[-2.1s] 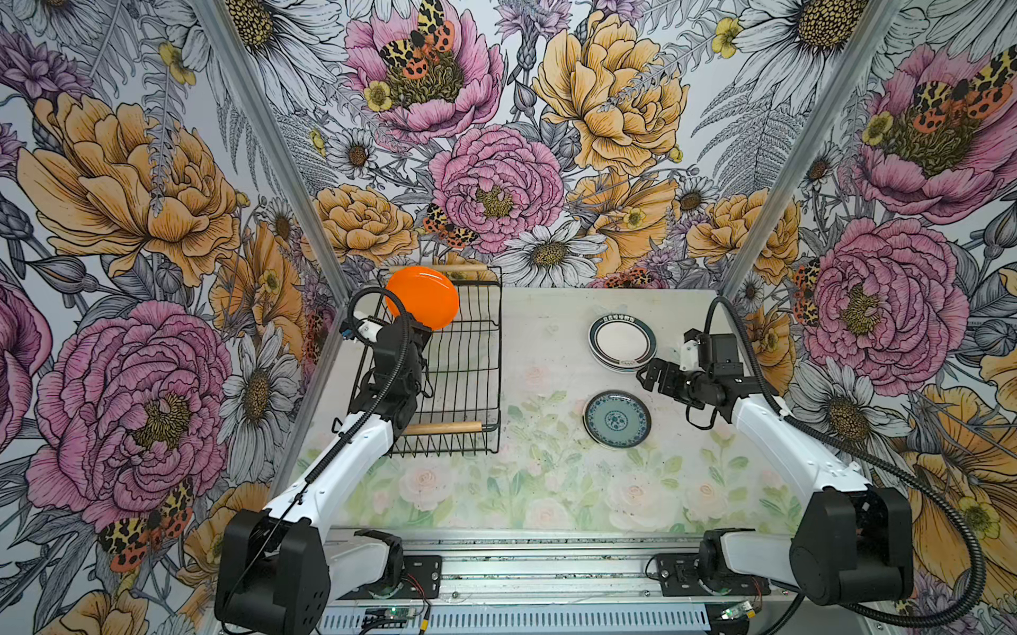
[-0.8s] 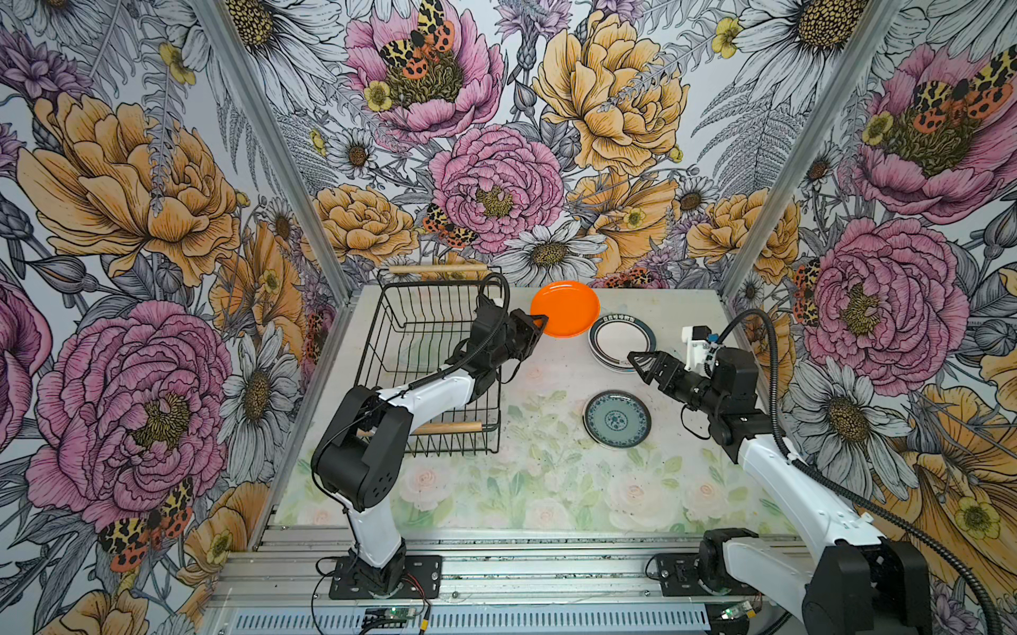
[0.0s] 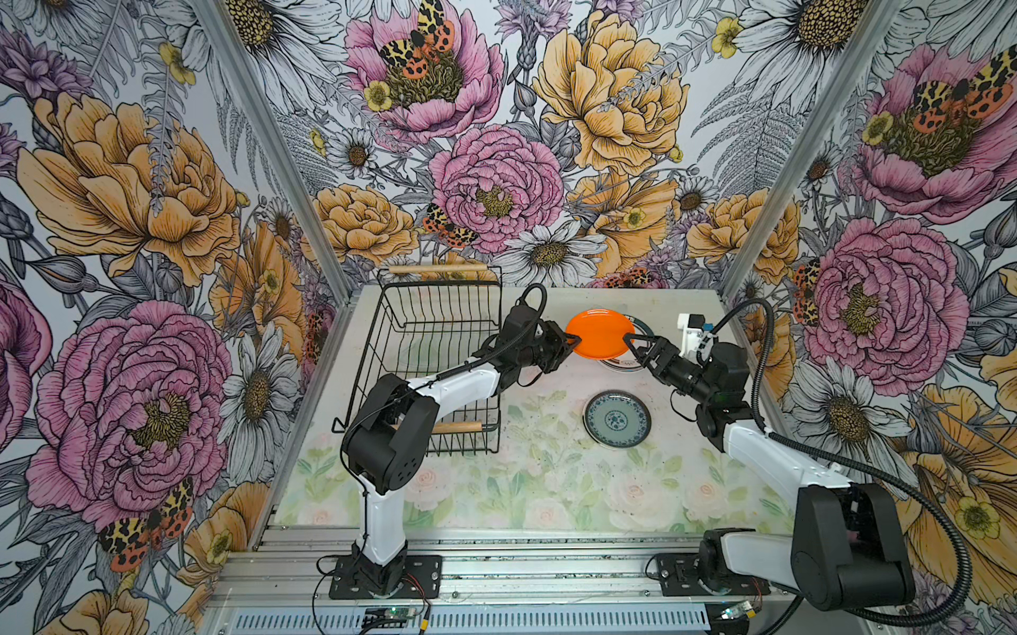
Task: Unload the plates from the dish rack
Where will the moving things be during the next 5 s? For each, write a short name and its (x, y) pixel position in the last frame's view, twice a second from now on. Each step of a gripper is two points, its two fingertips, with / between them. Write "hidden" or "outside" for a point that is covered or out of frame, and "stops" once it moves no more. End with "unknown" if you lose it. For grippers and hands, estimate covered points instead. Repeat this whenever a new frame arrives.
orange plate: (601, 333) (604, 332) (605, 331) (622, 319) (657, 295) (693, 270) (746, 296) (746, 376) (686, 399) (662, 402) (637, 404)
robot's left gripper: (579, 341)/(580, 339) (582, 339)/(583, 337) (583, 340)/(584, 338) (584, 338)/(586, 335) (583, 342)/(598, 321) (554, 341)/(581, 324) (465, 340)/(500, 327) (445, 341)/(482, 330) (432, 350)/(470, 338) stops
robot's right gripper: (626, 336)/(638, 349) (622, 332)/(627, 341) (614, 331)/(616, 337) (616, 333)/(617, 335) (620, 314)/(621, 315) (663, 250)/(666, 249) (775, 302)/(779, 304) (756, 390)/(759, 393) (690, 409)/(692, 412) (657, 409)/(658, 411) (649, 408)/(649, 411)

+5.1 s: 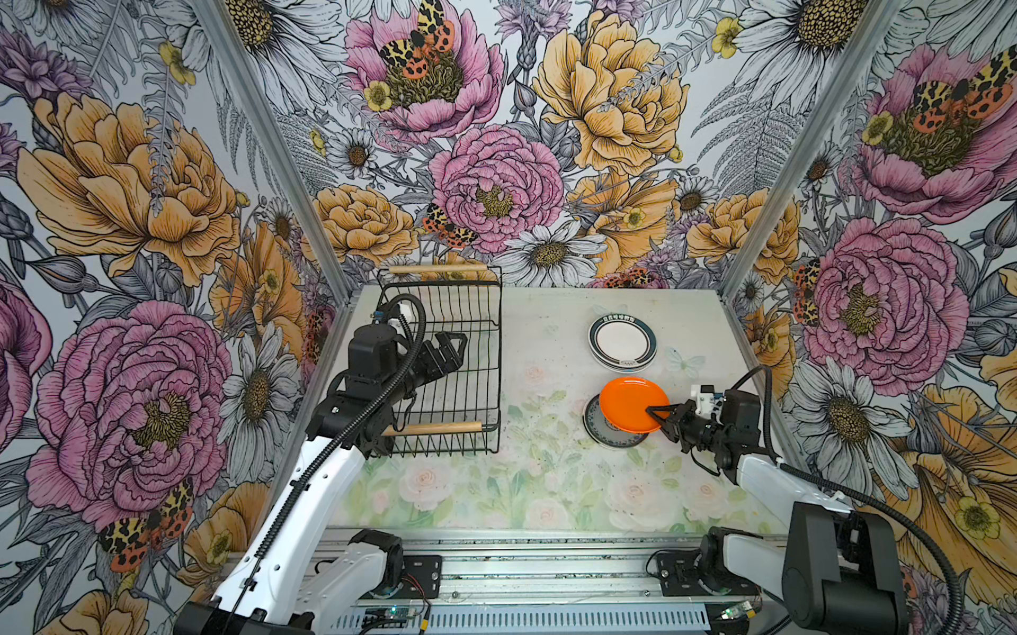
orange plate: (634, 405) (623, 413) stops
robot's left gripper: (430, 354)/(464, 338) (423, 364)/(457, 346) (418, 369)/(453, 351) (409, 376)/(446, 357) (394, 381)/(434, 361) (376, 393)/(417, 370) (363, 402)/(405, 379) (354, 403)/(397, 381) (352, 403)/(397, 387) (360, 404)/(393, 394) (364, 406)/(387, 399)
robot's right gripper: (647, 409)/(648, 412) (637, 415)/(639, 417) (634, 415)/(641, 424) (633, 415)/(647, 425) (631, 421)/(654, 430) (629, 422)/(653, 429) (624, 424)/(649, 428) (626, 413)/(657, 417) (623, 396)/(665, 403) (631, 391)/(672, 398) (629, 381)/(670, 389)

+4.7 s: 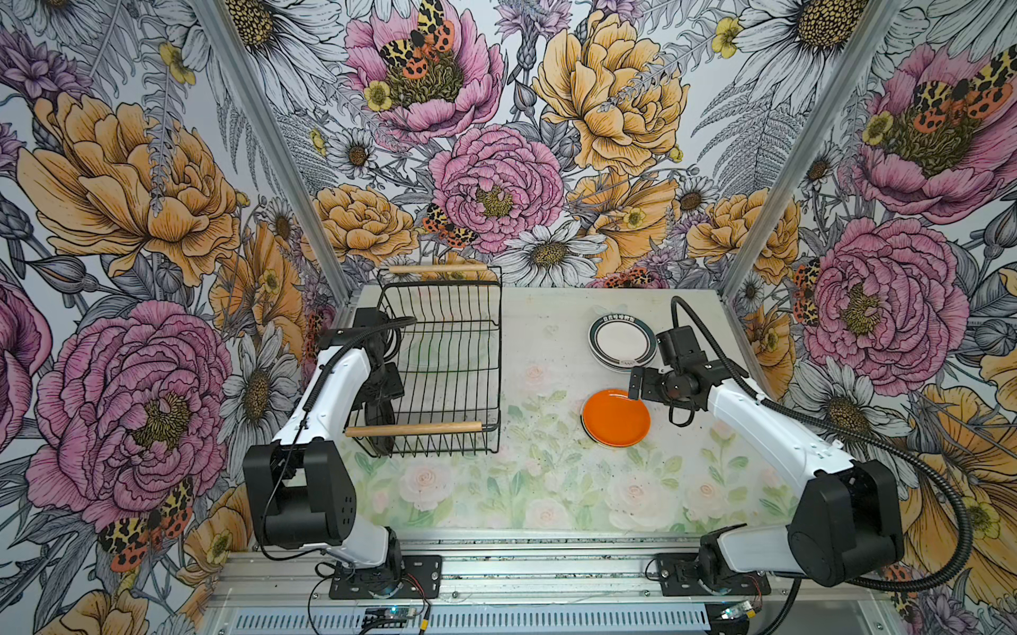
black plate: (380, 424) (383, 422) (385, 420) (387, 416) (389, 398) (410, 331) (458, 297) (518, 305) (577, 313) (593, 320) (613, 306)
robot's left gripper: (362, 405)/(391, 397) (365, 405)/(383, 400) (368, 406)/(377, 404) (369, 406)/(374, 405) (372, 396)/(375, 395) (363, 315)/(367, 314) (478, 310)/(480, 308) (531, 312)/(533, 310) (556, 321)/(558, 319) (572, 325)/(573, 323) (578, 336)/(589, 322)
robot's right gripper: (632, 387)/(673, 395) (629, 378)/(669, 387) (626, 369)/(666, 377) (627, 366)/(667, 375) (627, 365)/(666, 374) (635, 355)/(676, 363) (633, 327)/(663, 336) (618, 327)/(628, 339) (606, 326)/(612, 336) stops

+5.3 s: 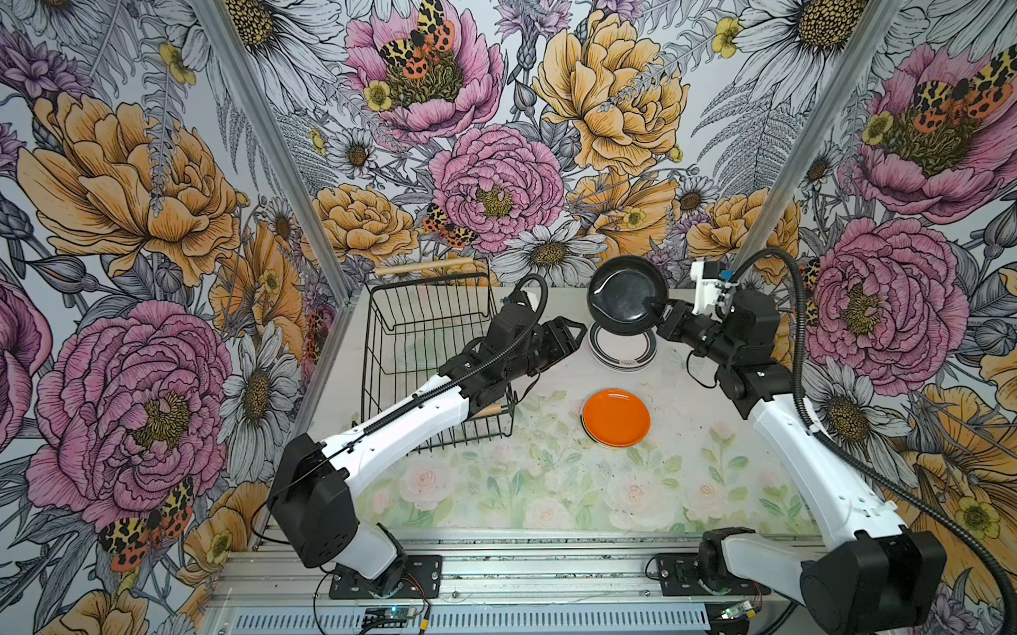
black plate: (628, 295) (665, 317) (643, 367) (624, 395) (619, 407) (619, 414) stops
black wire dish rack with wooden handles: (435, 357) (435, 357) (435, 357) (435, 357) (435, 357) (435, 357) (435, 357) (435, 357) (435, 357) (449, 358) (473, 358)
robot's left gripper: (564, 342)/(585, 328) (414, 387)/(447, 372) (313, 422)/(345, 393) (295, 432)/(327, 399) (300, 429)/(329, 396) (305, 427)/(333, 395) (308, 426)/(336, 394) (307, 434)/(334, 401) (314, 443)/(338, 414) (343, 428)/(369, 407) (365, 381)/(396, 369)
robot's right gripper: (644, 301)/(646, 301) (699, 345)/(702, 346) (665, 381)/(668, 382) (638, 400)/(640, 401) (633, 411)/(635, 413) (625, 413)/(640, 422) (623, 413)/(653, 423) (621, 414)/(662, 422) (647, 388)/(690, 399) (674, 374)/(714, 392) (689, 369)/(732, 383)

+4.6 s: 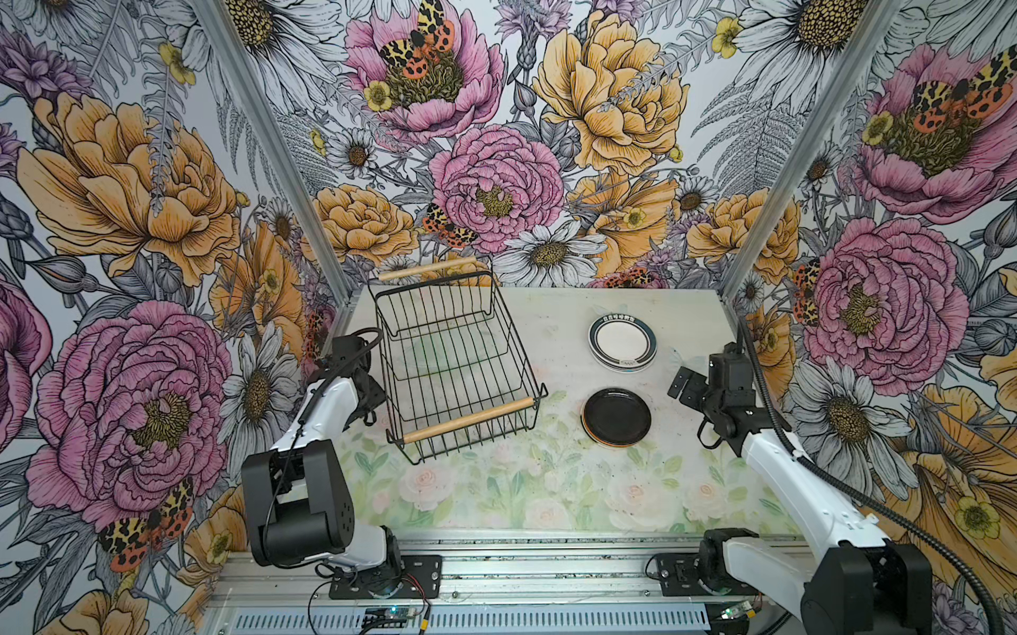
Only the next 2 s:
black wire dish rack with wooden handles: (453, 359) (478, 357) stops
robot's left gripper: (346, 419)/(372, 400) (366, 379)/(397, 368) stops
robot's right gripper: (677, 378)/(717, 396) (685, 372)/(728, 385) (676, 368)/(718, 378) (666, 369)/(707, 374) (666, 367)/(707, 373)

